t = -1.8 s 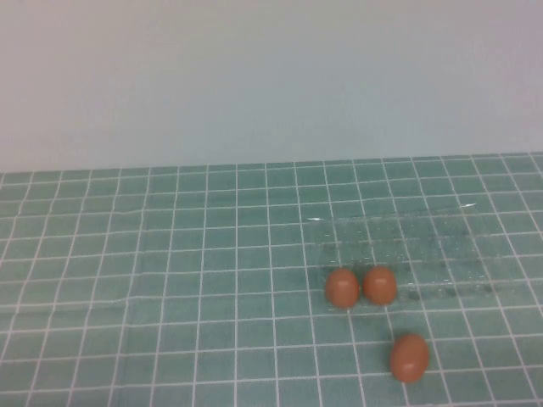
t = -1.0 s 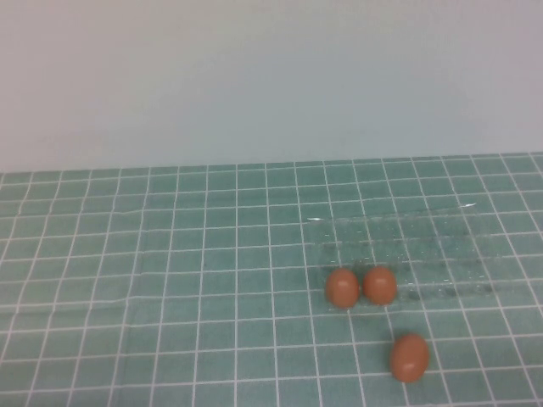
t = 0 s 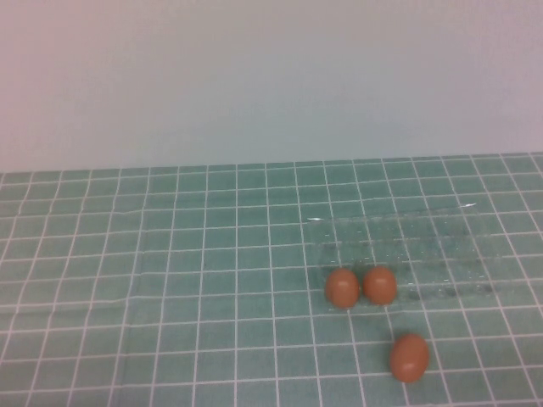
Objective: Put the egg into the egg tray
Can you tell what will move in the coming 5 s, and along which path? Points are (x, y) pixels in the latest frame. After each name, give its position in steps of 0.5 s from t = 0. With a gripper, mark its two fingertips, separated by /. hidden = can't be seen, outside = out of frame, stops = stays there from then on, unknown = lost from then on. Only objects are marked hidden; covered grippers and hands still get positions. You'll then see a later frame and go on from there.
brown egg: (410, 358) (410, 358) (410, 358) (410, 358) (410, 358) (410, 358) (410, 358) (410, 358) (410, 358) (415, 358) (429, 335)
robot's right gripper: outside outside outside outside outside outside (439, 238)/(439, 238) (389, 284)/(422, 286) (374, 322)/(421, 325) (379, 329)/(413, 329) (386, 327)/(417, 322)

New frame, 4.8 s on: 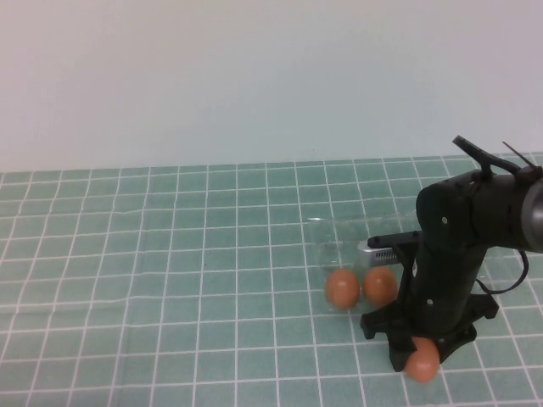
brown egg: (421, 359) (440, 300) (459, 241) (440, 215) (443, 209) (439, 207) (424, 207) (420, 205) (426, 219) (426, 250) (418, 262)
robot's right gripper: (382, 329)/(414, 326) (379, 312)/(408, 307) (409, 214)/(439, 202) (387, 224)/(413, 208) (407, 208)/(436, 194) (404, 204)/(433, 190) (380, 204)/(406, 186) (380, 170)/(407, 152) (409, 177)/(438, 162) (405, 232)/(432, 218) (398, 237)/(423, 224)

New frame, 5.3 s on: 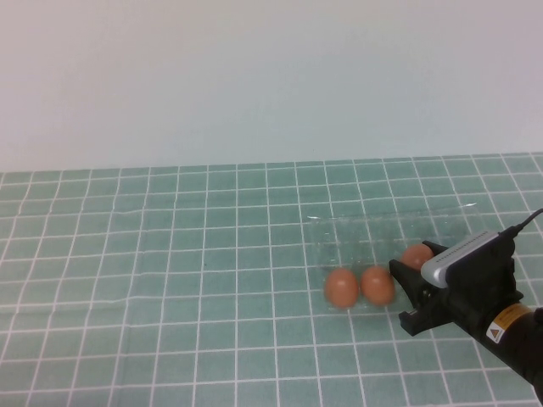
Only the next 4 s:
brown egg: (417, 263) (417, 263) (417, 263) (417, 277) stops
robot's right gripper: (399, 239)/(424, 226) (398, 239)/(424, 225) (396, 239)/(425, 225) (393, 239)/(428, 223) (432, 204)/(437, 202) (533, 101)/(533, 101) outside outside outside

